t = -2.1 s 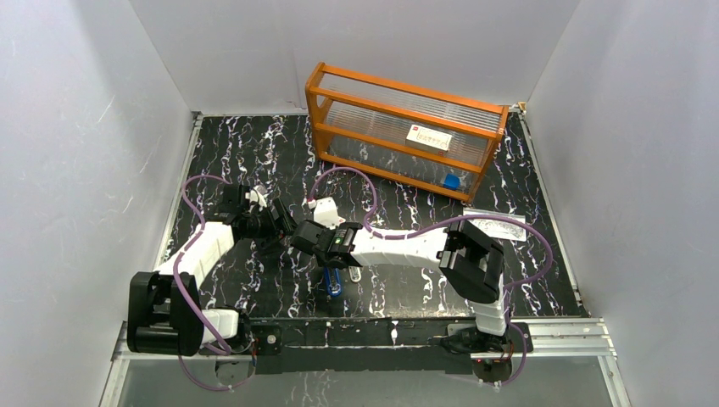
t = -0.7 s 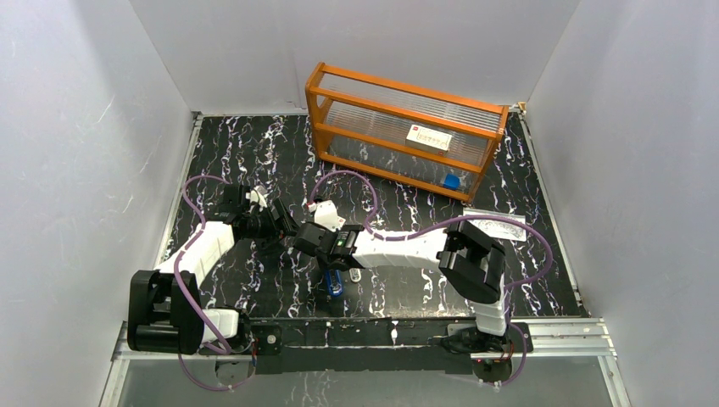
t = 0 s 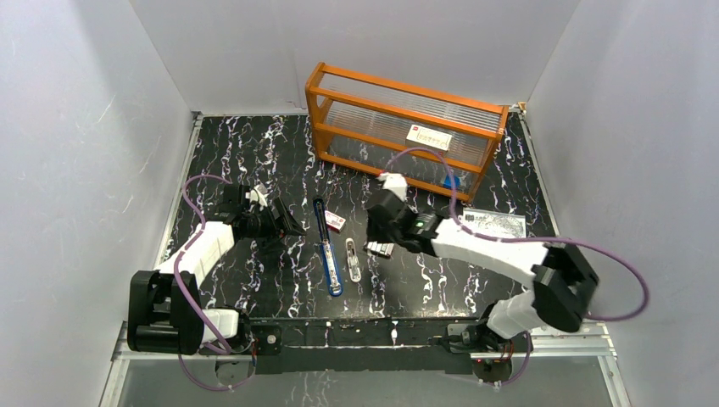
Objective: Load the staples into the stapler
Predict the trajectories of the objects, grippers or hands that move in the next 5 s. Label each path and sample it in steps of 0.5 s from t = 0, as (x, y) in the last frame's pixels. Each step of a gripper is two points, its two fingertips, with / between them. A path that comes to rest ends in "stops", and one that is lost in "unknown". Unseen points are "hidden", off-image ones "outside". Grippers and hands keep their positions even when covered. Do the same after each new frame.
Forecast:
robot's right gripper: (367, 231)/(379, 231) (398, 245)/(413, 248) (377, 239)/(385, 240) (380, 240)/(387, 242) (384, 244)/(391, 245) (378, 239)/(386, 240) (381, 242)/(389, 243) stops

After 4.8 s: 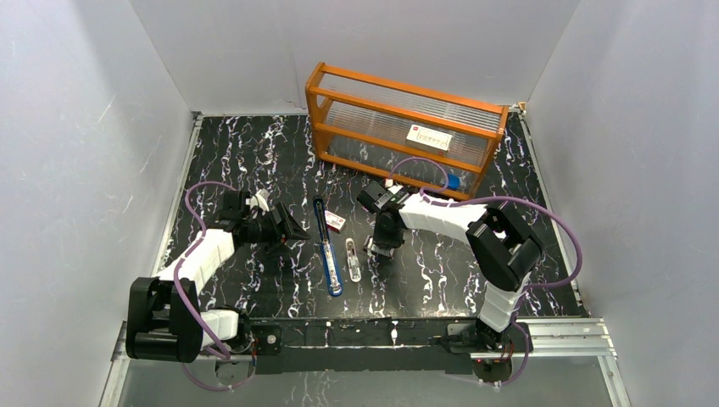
robot's right gripper: (381, 245)/(388, 246) (381, 243)/(385, 244) (387, 238)/(392, 239) (412, 260)/(418, 261) (408, 254)/(426, 260) (404, 246)/(418, 252) (406, 250)/(416, 254) (410, 257)/(416, 259) (406, 254)/(420, 256) (410, 251)/(420, 251) (410, 250)/(417, 251)

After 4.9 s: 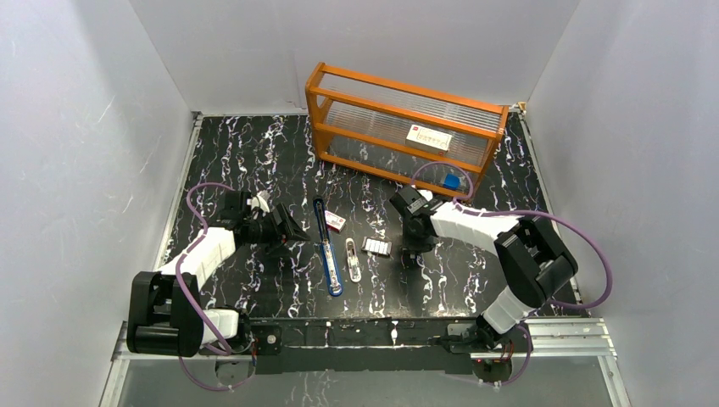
robot's right gripper: (410, 250)/(417, 251) (411, 250)/(415, 250) (403, 247)/(407, 247) (366, 246)/(370, 245) (354, 258)/(358, 257) stops

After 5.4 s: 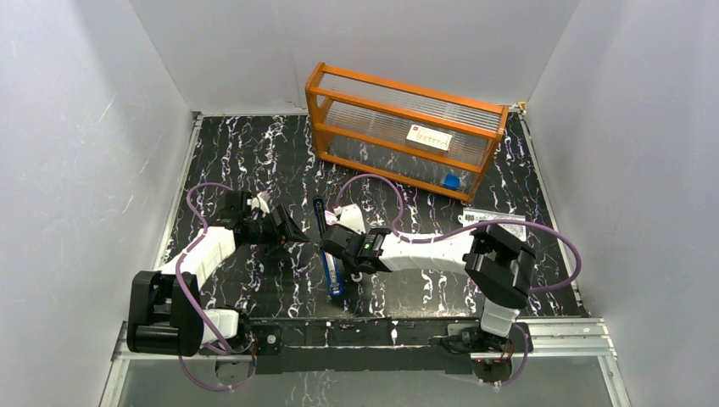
robot's right gripper: (352, 261)/(356, 260) (353, 262)/(357, 260) (352, 263)/(357, 261) (351, 261)/(360, 259) (351, 259)/(358, 257) (347, 259)/(352, 257) (346, 260)/(352, 258) (346, 262)/(352, 260) (349, 264)/(353, 262) (350, 259)/(355, 257) (353, 237)/(371, 234)

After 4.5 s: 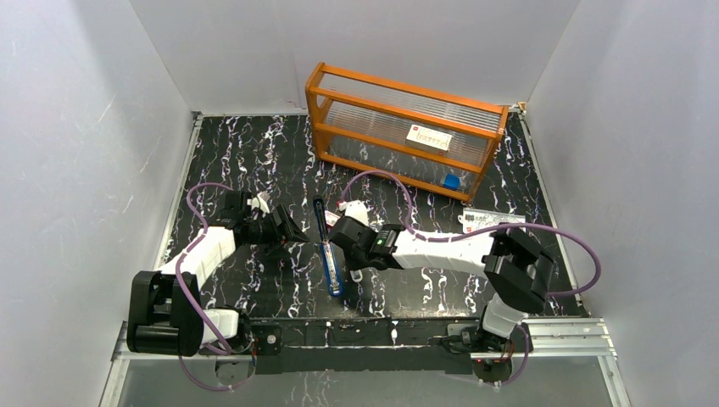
robot's left gripper: (290, 253)/(308, 239) (292, 247)/(309, 235) (300, 232)/(317, 224) (305, 230)/(321, 224) (307, 230)/(323, 223) (313, 234)/(330, 227) (328, 249)/(344, 244) (330, 251)/(345, 248) (335, 250)/(347, 248) stops
robot's right gripper: (350, 260)/(354, 259) (354, 236)/(371, 234) (348, 272)/(368, 261) (353, 281)/(368, 271) (358, 278)/(370, 269) (368, 275)/(380, 266) (375, 266)/(386, 263) (372, 274)/(377, 276) (369, 269)/(373, 271) stops

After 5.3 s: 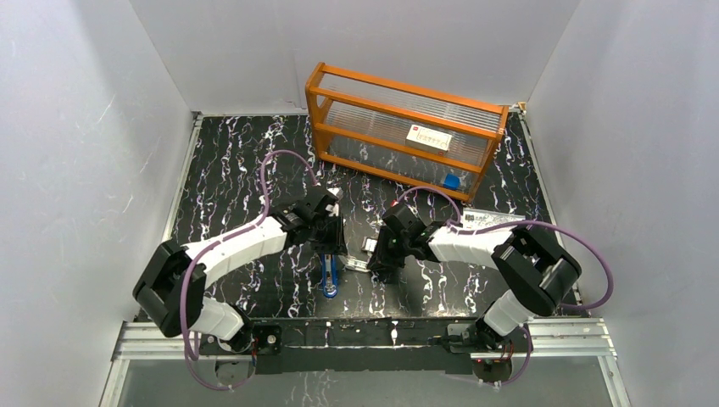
robot's left gripper: (341, 252)/(347, 252) (347, 251)/(352, 251) (351, 252)/(357, 252) (356, 252)/(361, 253) (356, 253)/(362, 254) (355, 257)/(366, 259) (353, 264)/(372, 267) (357, 261)/(373, 264) (340, 252)/(357, 252) (335, 253)/(352, 252) (333, 254)/(349, 253)

